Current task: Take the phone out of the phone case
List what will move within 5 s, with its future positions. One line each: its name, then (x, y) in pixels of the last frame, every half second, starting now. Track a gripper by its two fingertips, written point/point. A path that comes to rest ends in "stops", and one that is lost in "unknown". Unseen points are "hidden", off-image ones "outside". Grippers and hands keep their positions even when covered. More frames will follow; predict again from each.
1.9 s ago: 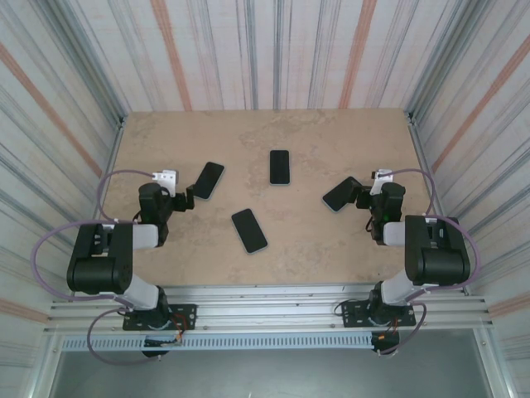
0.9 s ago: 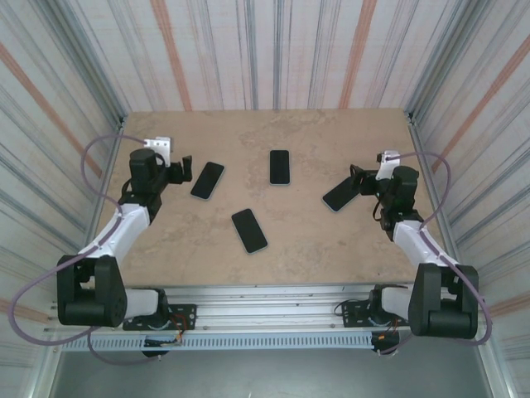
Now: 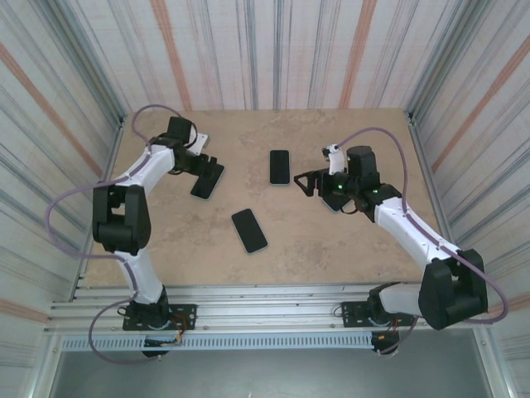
black smartphone: (208, 180) (208, 180) (208, 180) (208, 180) (209, 178) (218, 160) (236, 157) (243, 152) (249, 148) (247, 140) (245, 131)
light blue phone case: (208, 181) (208, 181) (208, 181) (208, 181) (209, 179) (218, 161) (236, 157) (243, 152) (249, 148) (247, 140) (245, 132)
robot's left gripper: (191, 166)/(216, 171) (195, 174)/(219, 179) (198, 177)/(220, 183) (199, 179)/(218, 184) (200, 178)/(219, 181) (214, 157)/(234, 155) (228, 160)/(247, 156) (232, 159)/(252, 154) (222, 147)/(244, 138) (227, 121)/(236, 110) (235, 114)/(238, 109)
robot's right gripper: (295, 179)/(317, 174) (271, 183)/(291, 178) (266, 180)/(286, 175) (266, 181)/(286, 176) (264, 174)/(283, 172) (247, 179)/(264, 180) (240, 174)/(250, 175) (242, 169)/(243, 170) (249, 162)/(250, 163) (248, 147)/(248, 148) (246, 142)/(246, 143)

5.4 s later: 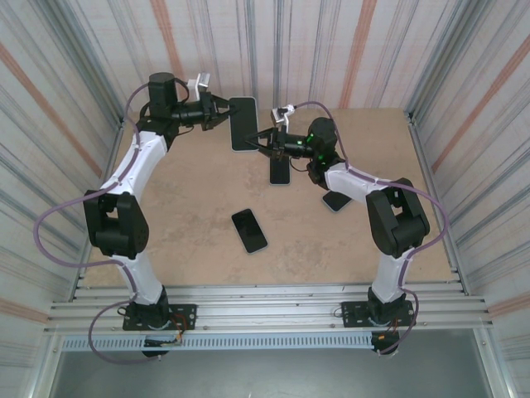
black smartphone: (243, 124) (243, 124) (241, 107) (245, 106) (246, 108) (243, 109) (241, 110) (239, 108) (240, 110) (242, 113) (243, 114)
light blue phone case: (243, 124) (243, 124) (241, 108) (245, 107) (246, 108) (243, 109) (241, 110) (239, 109) (240, 110) (242, 114) (243, 114)
robot's left gripper: (238, 110)/(239, 108) (235, 109)/(235, 107) (229, 95)/(229, 93) (232, 95)/(232, 93) (233, 96)/(233, 94) (233, 97)/(233, 95) (234, 103)/(234, 100) (225, 93)/(226, 91) (232, 93)/(232, 93) (236, 97)/(236, 97) (238, 97)/(238, 98)
robot's right gripper: (245, 140)/(245, 141) (248, 139)/(250, 145) (244, 141)/(246, 144) (245, 135)/(247, 138) (247, 132)/(248, 133) (248, 133)/(248, 134) (251, 138)/(252, 139) (265, 144)/(270, 143) (261, 144)/(263, 137) (256, 148)/(257, 143) (255, 147)/(255, 144)

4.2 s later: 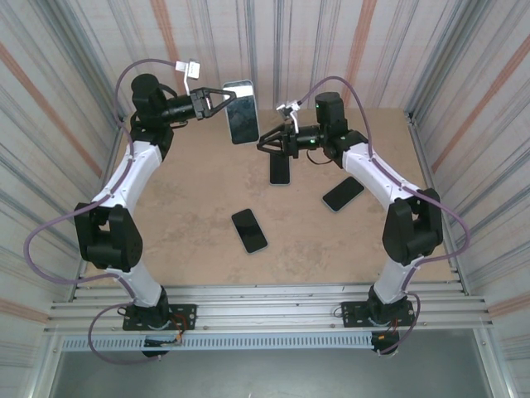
black smartphone: (241, 112) (243, 114) (243, 114) (244, 114) (246, 112) (248, 109) (248, 107) (250, 106) (255, 109) (256, 111) (257, 114)
light blue phone case: (241, 113) (243, 114) (243, 114) (244, 114) (246, 112) (248, 109) (248, 107) (250, 107) (255, 109) (256, 113) (258, 116)
robot's left gripper: (234, 95)/(234, 95) (236, 97)/(236, 97) (239, 98)/(239, 98) (239, 96)/(239, 96) (240, 93)/(240, 94) (244, 91)/(244, 91) (244, 89)/(244, 89) (250, 90)/(250, 90) (250, 90)/(250, 90) (252, 92)/(252, 90) (249, 101)/(249, 99)
robot's right gripper: (258, 147)/(260, 141) (256, 147)/(256, 144) (254, 146)/(254, 143) (255, 149)/(255, 147) (256, 147)/(256, 145) (257, 145)/(257, 143) (257, 143)/(257, 141) (260, 138)/(261, 136) (263, 140)/(265, 134) (262, 135)/(265, 129) (260, 134)/(261, 137)

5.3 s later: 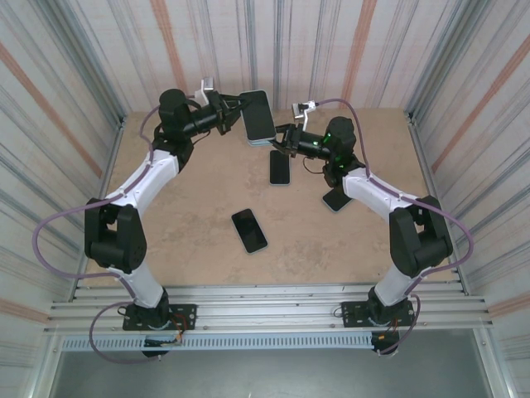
black smartphone: (258, 115) (258, 116) (262, 109) (265, 105) (263, 105) (264, 105) (263, 105) (261, 106) (259, 108) stops
light blue phone case: (258, 118) (258, 118) (262, 112) (265, 109) (264, 109) (264, 108) (264, 108) (262, 109) (260, 111) stops
robot's left gripper: (250, 102)/(249, 100) (251, 116)/(251, 103) (248, 129)/(250, 111) (252, 140)/(255, 121) (263, 136)/(265, 121) (264, 133)/(265, 120) (262, 133)/(262, 120) (262, 132)/(262, 119) (259, 132)/(259, 118) (253, 128)/(253, 116) (251, 122)/(251, 118)
robot's right gripper: (260, 132)/(260, 134) (261, 130)/(261, 131) (264, 123)/(264, 124) (266, 120)/(266, 121) (263, 121)/(264, 122) (264, 119)/(265, 120) (264, 119)/(264, 120) (262, 121)/(263, 121) (260, 122)/(260, 123) (259, 122)/(259, 123) (255, 123)/(255, 123)

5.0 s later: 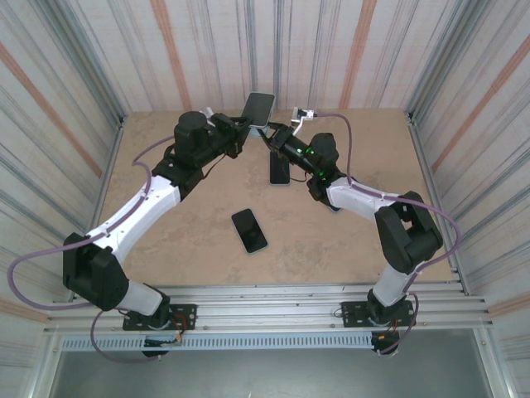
black smartphone: (257, 110) (251, 105) (214, 116) (188, 144) (184, 167) (186, 177) (187, 180) (187, 183) stops
light blue phone case: (259, 114) (259, 117) (258, 123) (245, 133) (226, 149) (217, 160) (214, 167) (211, 175) (209, 183) stops
robot's left gripper: (251, 121)/(250, 118) (247, 116)/(247, 113) (206, 122)/(206, 120) (182, 157)/(182, 155) (182, 180)/(182, 178) (183, 186)/(183, 184) (182, 197)/(182, 186) (181, 205)/(182, 190) (177, 211)/(178, 193) (173, 207)/(176, 188) (171, 207)/(176, 187)
robot's right gripper: (255, 123)/(255, 123) (256, 129)/(256, 130) (259, 137)/(260, 139) (244, 145)/(245, 147) (224, 162)/(225, 163) (216, 168)/(217, 169) (215, 178)/(216, 179) (213, 185)/(214, 186) (210, 192)/(212, 193) (205, 190)/(213, 195) (204, 191)/(220, 196)

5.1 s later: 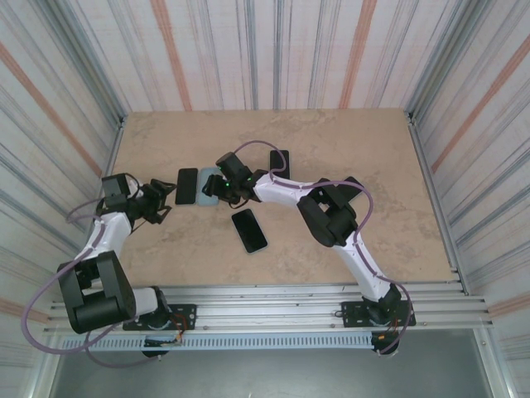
black smartphone in light blue case: (249, 231) (249, 231) (249, 231) (249, 231) (249, 231) (251, 229) (254, 225) (253, 217) (245, 203) (245, 196) (248, 189)
robot's left gripper: (171, 206)/(176, 186) (190, 208)/(200, 187) (196, 207)/(210, 186) (198, 216)/(212, 195) (199, 219)/(212, 198) (200, 222)/(213, 201) (201, 220)/(213, 200) (213, 206)/(224, 191) (228, 187)/(237, 179) (236, 181)/(238, 180) (237, 169)/(239, 167)
robot's right gripper: (204, 191)/(221, 196) (216, 179)/(239, 183) (233, 214)/(260, 208) (237, 231)/(262, 222) (239, 237)/(262, 227) (242, 240)/(263, 228) (244, 238)/(262, 228) (245, 222)/(264, 217) (235, 206)/(254, 203) (236, 202)/(255, 200) (240, 190)/(260, 189)

